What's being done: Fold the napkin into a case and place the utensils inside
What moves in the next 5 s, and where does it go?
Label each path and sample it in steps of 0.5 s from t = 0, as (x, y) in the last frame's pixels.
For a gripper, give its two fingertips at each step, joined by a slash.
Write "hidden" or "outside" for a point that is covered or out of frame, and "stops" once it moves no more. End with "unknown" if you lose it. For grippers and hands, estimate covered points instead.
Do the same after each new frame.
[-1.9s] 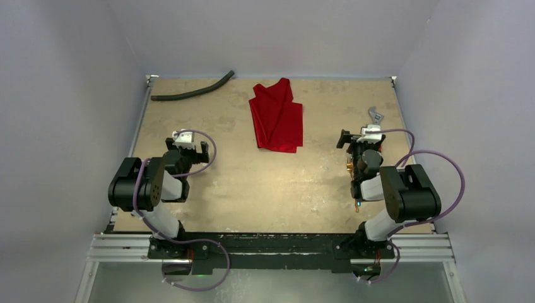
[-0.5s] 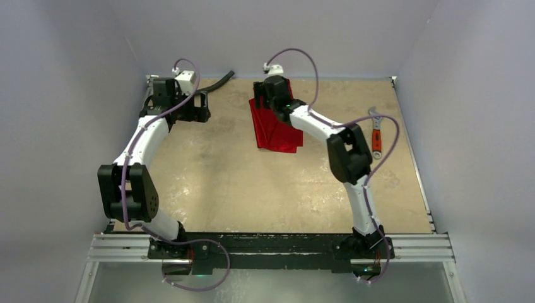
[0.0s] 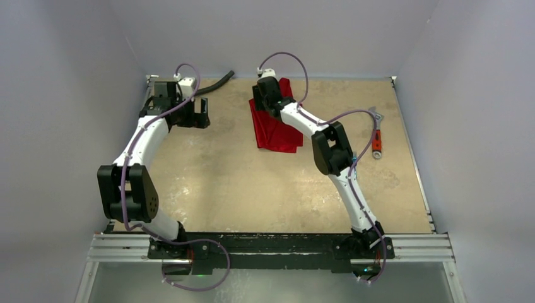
red cloth napkin: (277, 117) (277, 117) (276, 117) (275, 120) (275, 124) (275, 129) (274, 134) (271, 131) (269, 131) (267, 131) (262, 132)
robot's left gripper: (187, 120)/(210, 122) (185, 119)/(208, 122) (185, 120)/(208, 123) (194, 106)/(216, 117) (212, 104)/(226, 121) (224, 114)/(233, 133) (232, 124)/(233, 125) (226, 113)/(226, 114) (220, 113)/(221, 114) (212, 117)/(213, 117) (206, 121)/(207, 122)
robot's right gripper: (258, 104)/(269, 102) (260, 109)/(268, 108) (266, 108)/(266, 108) (251, 90)/(251, 90) (248, 119)/(248, 119) (248, 124)/(248, 124) (247, 126)/(247, 126) (268, 133)/(285, 129) (303, 143)/(320, 146) (297, 140)/(313, 145) (295, 137)/(309, 142)

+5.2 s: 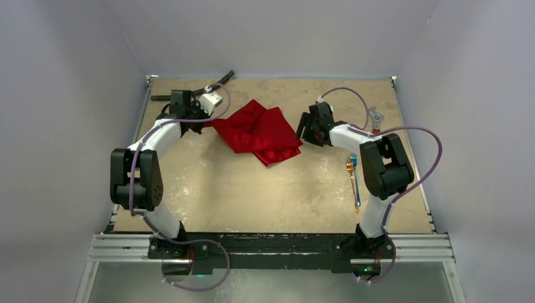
red cloth napkin: (260, 132) (259, 132) (258, 131) (258, 131) (258, 131) (258, 109) (257, 87) (251, 82) (248, 76) (243, 96) (246, 138)
robot's left gripper: (205, 123)/(206, 124) (205, 120)/(206, 121) (205, 119)/(206, 119) (205, 117)/(206, 118) (205, 114)/(205, 115) (195, 63)/(196, 64) (181, 28)/(183, 29) (184, 29)/(185, 30) (181, 10)/(183, 11) (193, 103)/(194, 104) (197, 160)/(198, 161)
robot's right gripper: (296, 136)/(310, 141) (287, 144)/(298, 133) (285, 149)/(292, 139) (285, 145)/(289, 140) (287, 141)/(287, 141) (300, 77)/(300, 77) (317, 40)/(317, 40) (308, 41)/(308, 41) (317, 18)/(317, 18) (287, 123)/(287, 123) (279, 174)/(279, 174)

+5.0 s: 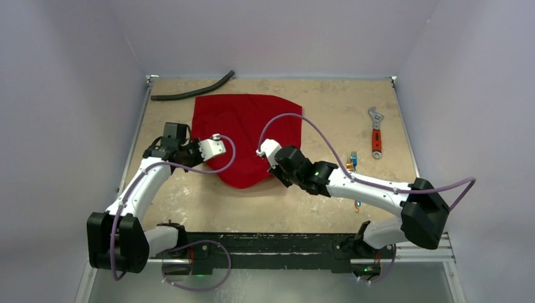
red cloth napkin: (246, 137) (243, 147) (243, 147) (246, 152) (248, 158) stops
robot's left gripper: (197, 159)/(198, 160) (200, 155)/(203, 169) (207, 137)/(213, 146) (209, 152)/(214, 161) (216, 171)/(218, 180) (222, 131)/(227, 141) (220, 130)/(225, 138) (233, 133)/(238, 142) (255, 151)/(258, 161) stops
robot's right gripper: (279, 172)/(279, 172) (271, 184)/(281, 171) (279, 130)/(286, 129) (280, 137)/(281, 137) (290, 156)/(292, 156) (291, 105)/(296, 106) (313, 114)/(327, 122) (300, 116)/(311, 126) (296, 111)/(304, 123) (296, 103)/(303, 114) (297, 99)/(304, 107)

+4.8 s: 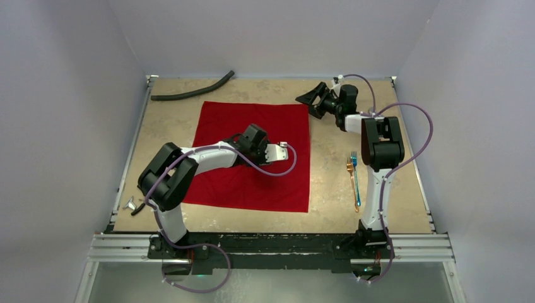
red cloth napkin: (249, 157) (249, 157) (248, 157) (248, 157) (251, 156) (255, 154) (259, 151) (262, 149) stops
robot's left gripper: (256, 152)/(257, 160) (255, 152)/(256, 160) (253, 139)/(257, 150) (220, 110)/(227, 119) (214, 123)/(220, 131) (213, 114)/(220, 121) (212, 115)/(219, 121) (212, 114)/(219, 120) (212, 103)/(223, 111) (209, 142)/(216, 157) (201, 180)/(202, 195)
robot's right gripper: (297, 99)/(303, 108) (297, 91)/(305, 98) (297, 89)/(309, 95) (274, 143)/(280, 145) (287, 135)/(294, 137) (291, 115)/(298, 117) (301, 108)/(305, 110) (306, 100)/(309, 101) (307, 96)/(320, 101) (300, 128)/(317, 131) (309, 168)/(328, 172)

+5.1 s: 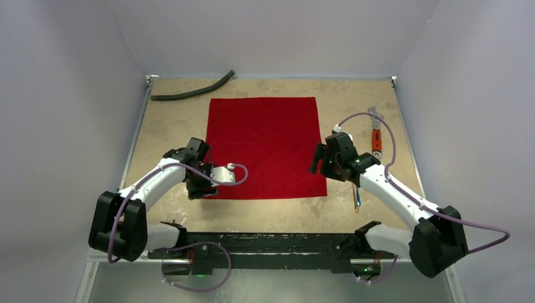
red cloth napkin: (263, 148) (263, 148) (263, 148) (263, 148) (263, 148) (263, 148) (262, 148) (262, 150) (260, 136) (260, 130) (260, 130)
robot's left gripper: (200, 182)/(201, 198) (199, 179)/(200, 192) (200, 180)/(200, 185) (203, 179)/(203, 196) (208, 187)/(207, 199) (208, 187)/(208, 188) (205, 188)/(205, 189) (202, 182)/(202, 184) (202, 145)/(203, 146) (205, 128)/(206, 129) (205, 125)/(206, 126)
robot's right gripper: (310, 170)/(328, 174) (312, 188)/(329, 193) (318, 188)/(320, 189) (317, 185)/(318, 185) (314, 177)/(314, 177) (313, 177)/(313, 177) (316, 179)/(316, 179) (318, 179)/(318, 179) (312, 136)/(312, 136) (307, 120)/(307, 120) (307, 116)/(307, 116)

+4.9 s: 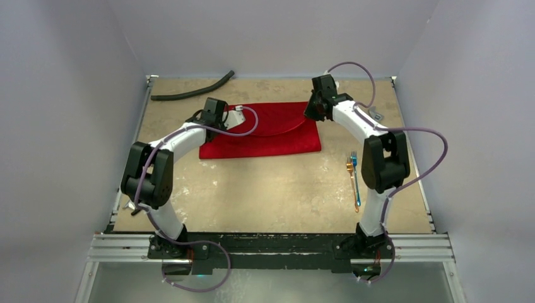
robot's left gripper: (205, 127)/(206, 128) (205, 122)/(206, 123) (195, 106)/(203, 117) (203, 107)/(210, 119) (213, 131)/(218, 141) (214, 127)/(218, 137) (212, 137)/(216, 147) (201, 103)/(207, 112) (190, 114)/(196, 120) (194, 117)/(201, 121) (199, 123)/(202, 125)
robot's right gripper: (307, 116)/(307, 116) (306, 113)/(306, 113) (298, 104)/(307, 108) (314, 97)/(325, 102) (301, 115)/(303, 116) (297, 111)/(299, 112) (296, 94)/(299, 96) (305, 95)/(312, 99) (307, 98)/(314, 101) (304, 101)/(310, 103) (301, 101)/(308, 103)

